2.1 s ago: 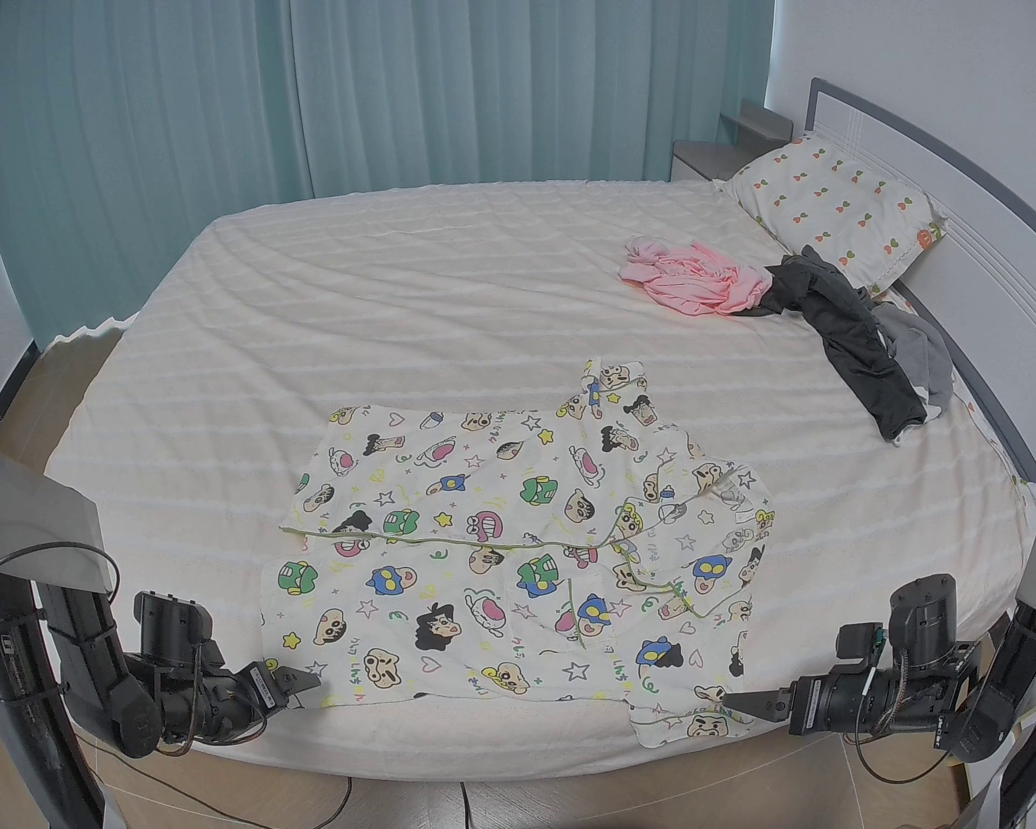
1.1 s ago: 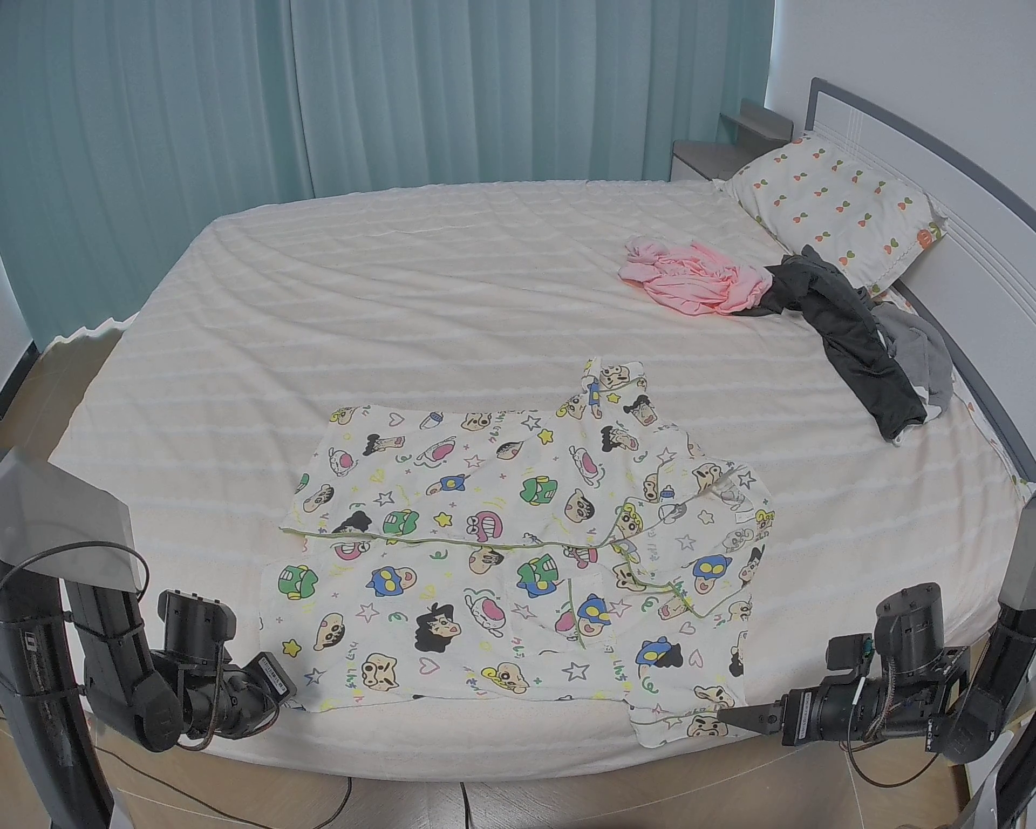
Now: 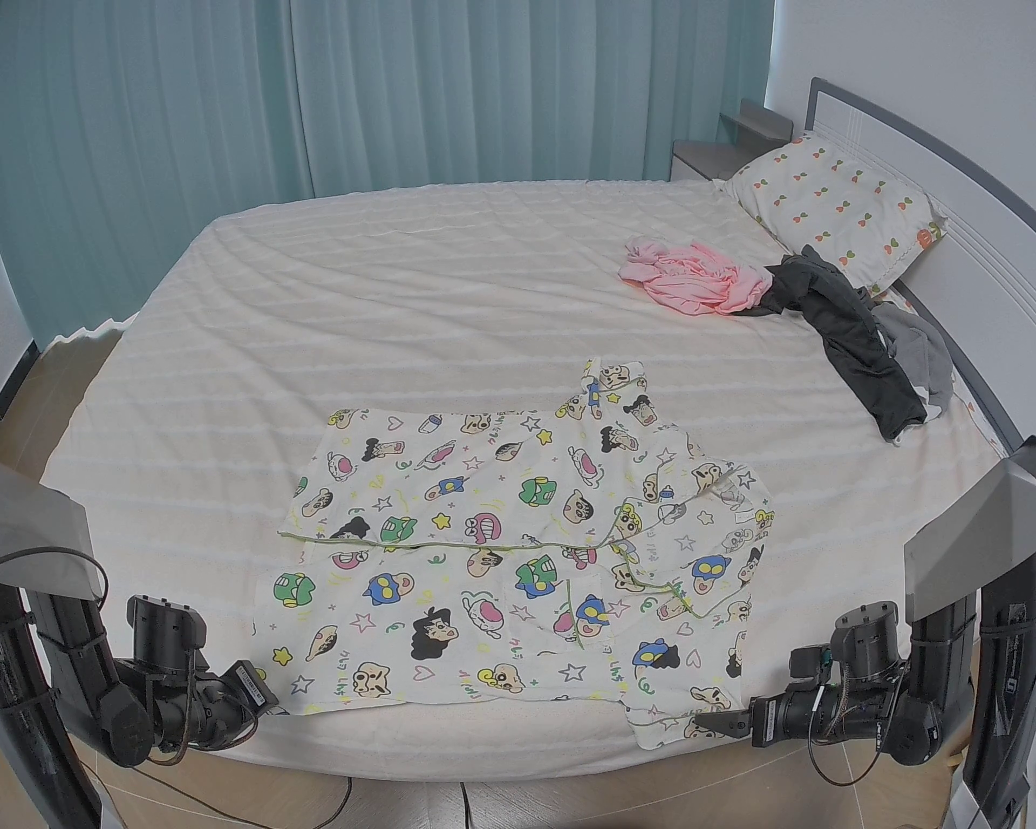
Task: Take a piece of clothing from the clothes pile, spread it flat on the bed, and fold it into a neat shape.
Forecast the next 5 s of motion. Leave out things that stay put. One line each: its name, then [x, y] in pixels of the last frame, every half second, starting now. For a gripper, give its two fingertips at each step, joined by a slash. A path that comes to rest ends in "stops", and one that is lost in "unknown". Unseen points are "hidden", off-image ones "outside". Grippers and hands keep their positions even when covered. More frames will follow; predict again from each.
white cartoon-print shirt: [515, 565] [515, 565] [515, 574] [515, 588] [515, 603] [515, 613] [516, 591] [516, 563] [516, 552] stops
robot's left gripper: [270, 703]/[272, 700] [272, 705]/[274, 703] [270, 712]/[273, 710] [268, 736]/[271, 734] [264, 754]/[267, 753] [262, 769]/[265, 768] [268, 702]/[271, 701] [273, 607]/[275, 604] [282, 558]/[284, 555] [277, 560]/[297, 527] [251, 564]/[272, 501]
robot's right gripper: [699, 718]/[753, 703] [684, 705]/[724, 696] [709, 711]/[711, 711] [721, 740]/[723, 740] [727, 766]/[728, 765] [732, 779]/[734, 778] [741, 711]/[742, 710] [738, 640]/[739, 640] [725, 600]/[726, 600] [715, 584]/[732, 588] [737, 566]/[767, 579]

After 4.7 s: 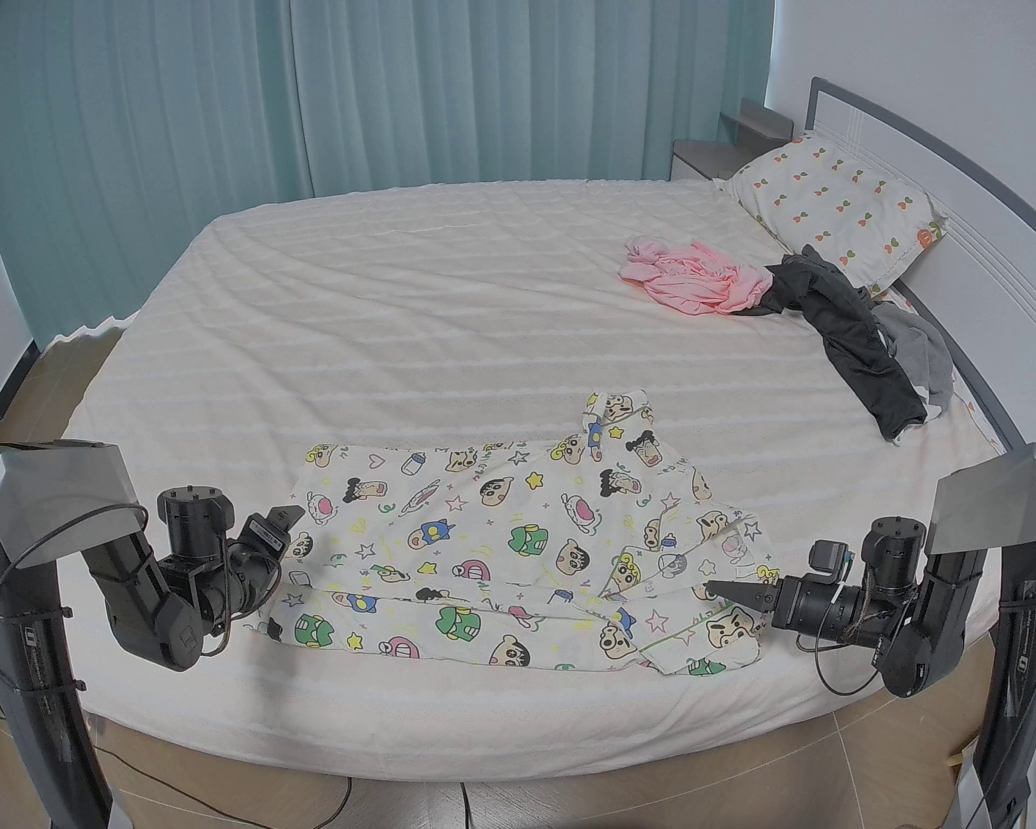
robot's left gripper: [267, 571]/[298, 513] [253, 568]/[266, 503] [257, 586]/[264, 519] [257, 593]/[269, 528] stops
robot's right gripper: [711, 584]/[739, 592] [752, 552]/[779, 570] [698, 631]/[736, 644] [653, 653]/[699, 674] [658, 641]/[690, 659] [661, 639]/[663, 640] [639, 617]/[641, 618] [629, 623]/[644, 632] [625, 620]/[673, 645] [619, 591]/[664, 619] [585, 625]/[633, 646]

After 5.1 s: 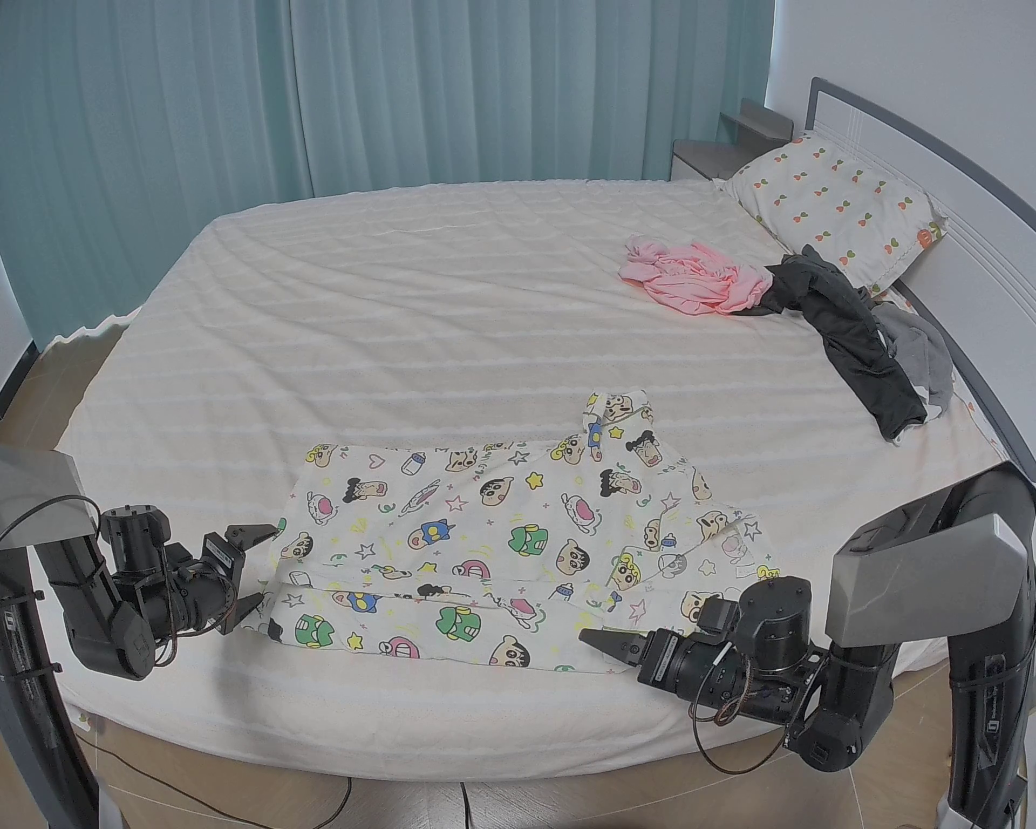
robot's left gripper: [261, 594]/[274, 531] [263, 580]/[279, 518] [311, 610]/[350, 552] [329, 589]/[372, 535] [331, 538]/[367, 478] [309, 504]/[343, 445] [273, 534]/[325, 513] [279, 566]/[333, 559] [283, 580]/[328, 574] [288, 576]/[291, 575] [276, 594]/[278, 594]
robot's right gripper: [585, 633]/[634, 654] [613, 623]/[660, 645] [636, 603]/[681, 627] [637, 603]/[683, 626] [635, 610]/[681, 632] [633, 616]/[681, 636] [633, 620]/[682, 639] [631, 628]/[680, 645] stops

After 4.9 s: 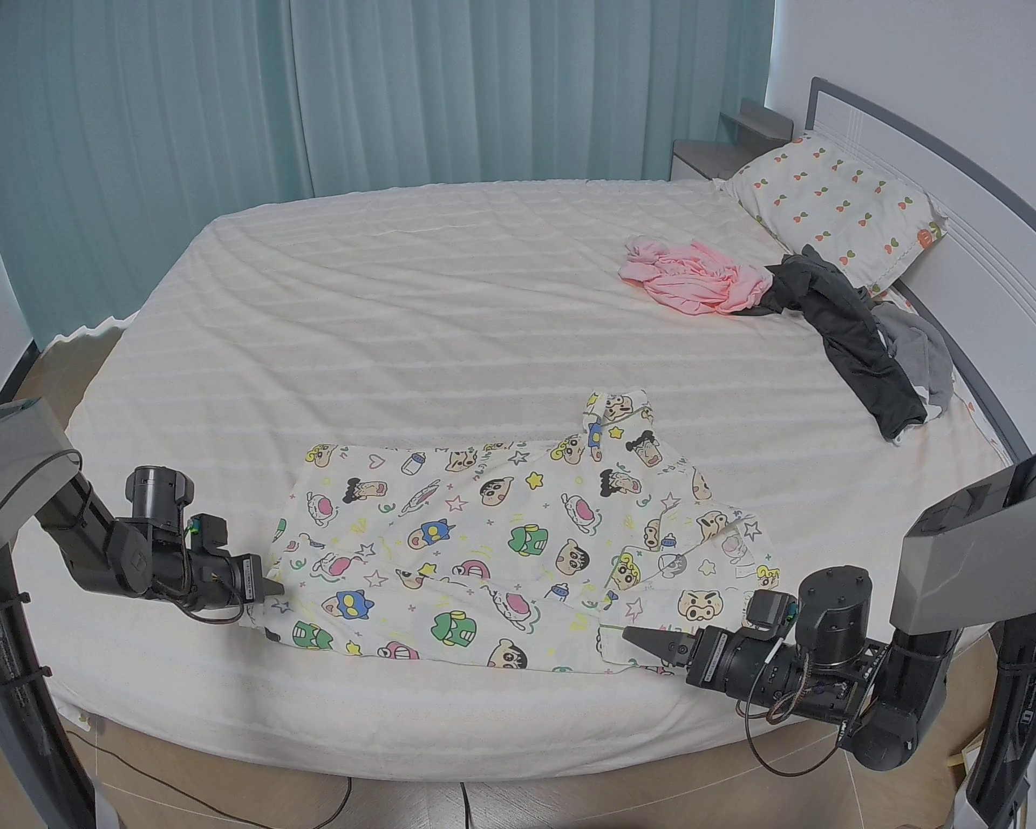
robot's left gripper: [279, 589]/[281, 589] [265, 614]/[267, 614] [254, 625]/[281, 622] [239, 615]/[288, 606] [238, 580]/[284, 564] [240, 591]/[286, 575] [242, 592]/[289, 576] [239, 588]/[287, 573] [241, 578]/[287, 554] [245, 586]/[285, 550] [257, 583]/[284, 526]
robot's right gripper: [629, 631]/[679, 648] [629, 631]/[679, 647] [641, 611]/[690, 628] [711, 579]/[757, 586] [688, 603]/[733, 604] [693, 601]/[707, 600] [714, 581]/[716, 580] [713, 540]/[715, 540] [712, 541]/[714, 540] [712, 528]/[752, 531] [726, 522]/[766, 533]

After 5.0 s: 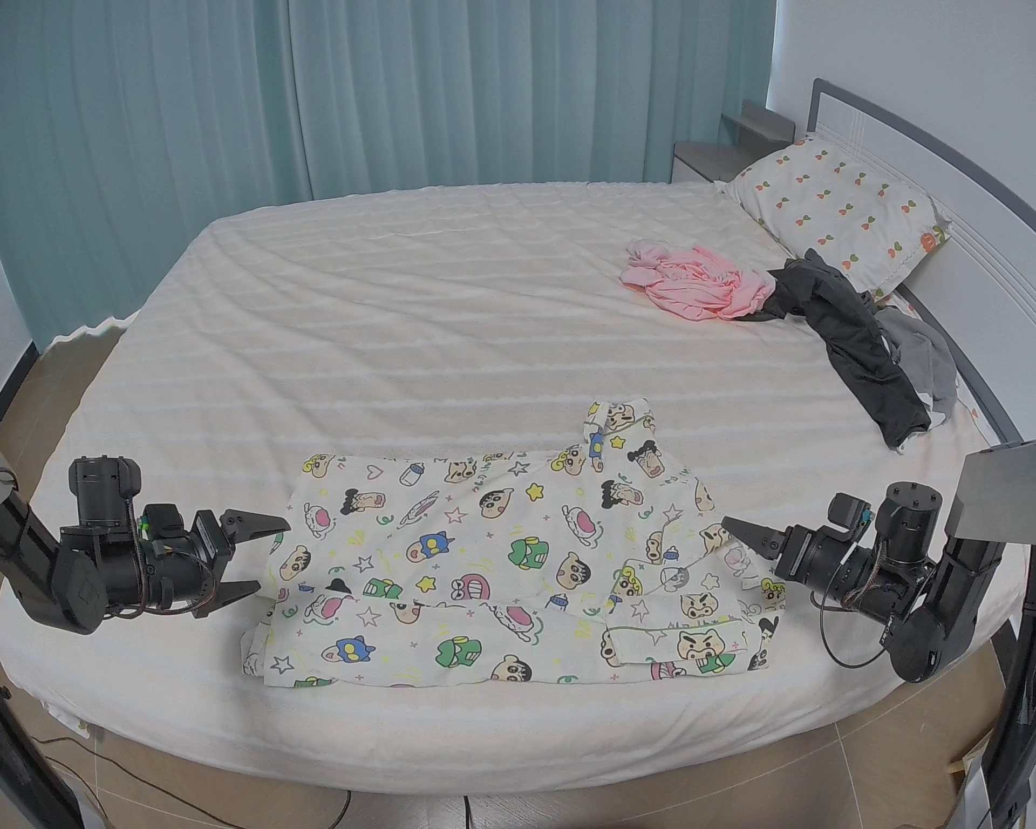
white cartoon-print shirt: [510, 568] [515, 627] [516, 659] [516, 664] [516, 664] [516, 664] [514, 662] stops
robot's left gripper: [257, 583]/[284, 526] [255, 567]/[283, 514] [247, 547]/[291, 524] [263, 542]/[317, 536] [277, 560]/[333, 561] [306, 559]/[308, 559] [292, 536]/[294, 536] [285, 534]/[288, 533] [285, 538]/[287, 537] [279, 534]/[282, 534] [271, 521]/[274, 520]
robot's right gripper: [726, 522]/[766, 533] [723, 529]/[762, 540] [716, 538]/[756, 548] [710, 548]/[751, 557] [697, 556]/[739, 562] [681, 539]/[725, 551] [664, 498]/[709, 516] [632, 498]/[679, 513] [631, 513]/[649, 518] [647, 498]/[649, 499] [666, 485]/[668, 485]

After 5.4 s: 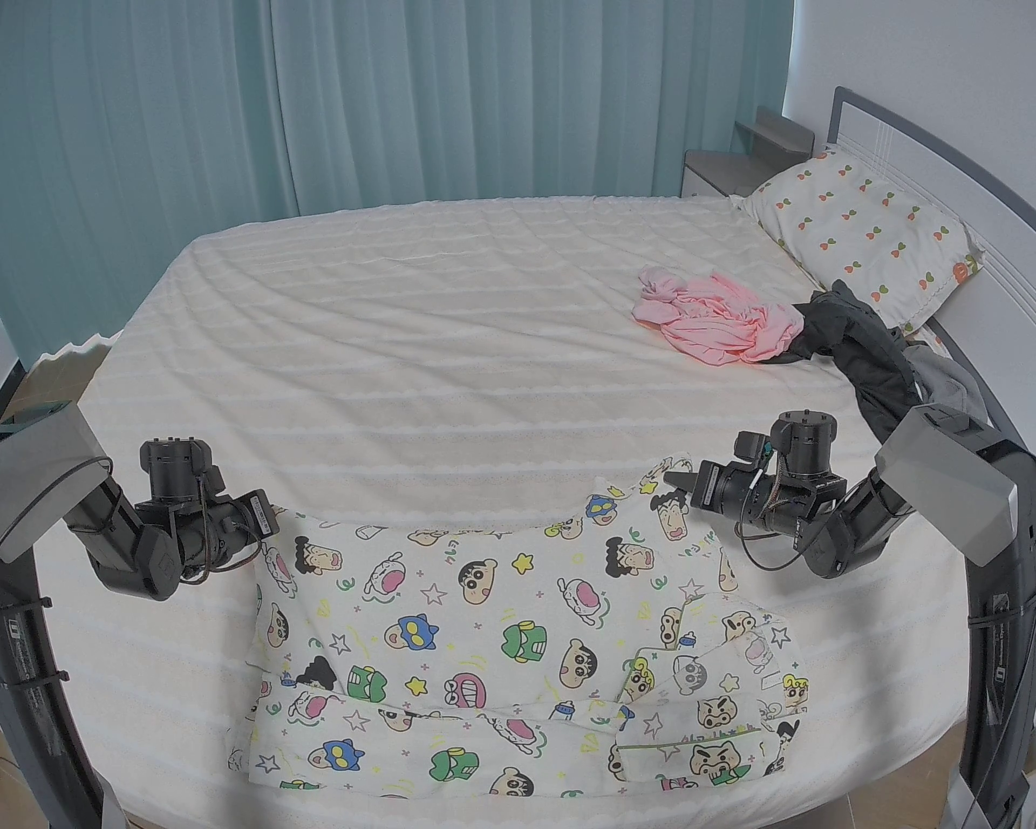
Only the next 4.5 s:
white cartoon-print shirt: [515, 654] [516, 654] [516, 666] [516, 683] [516, 690] stops
robot's left gripper: [268, 514]/[270, 513] [263, 511]/[266, 510] [257, 524]/[259, 523] [253, 574]/[256, 573] [260, 627]/[263, 626] [247, 661]/[293, 651] [239, 657]/[272, 622] [227, 646]/[223, 590] stops
robot's right gripper: [667, 476]/[669, 477] [670, 481]/[672, 481] [685, 503]/[686, 503] [701, 582]/[702, 582] [700, 660]/[701, 660] [696, 691]/[724, 680] [717, 675]/[755, 664] [722, 624]/[766, 614] [710, 646]/[752, 634] [728, 646]/[730, 646]

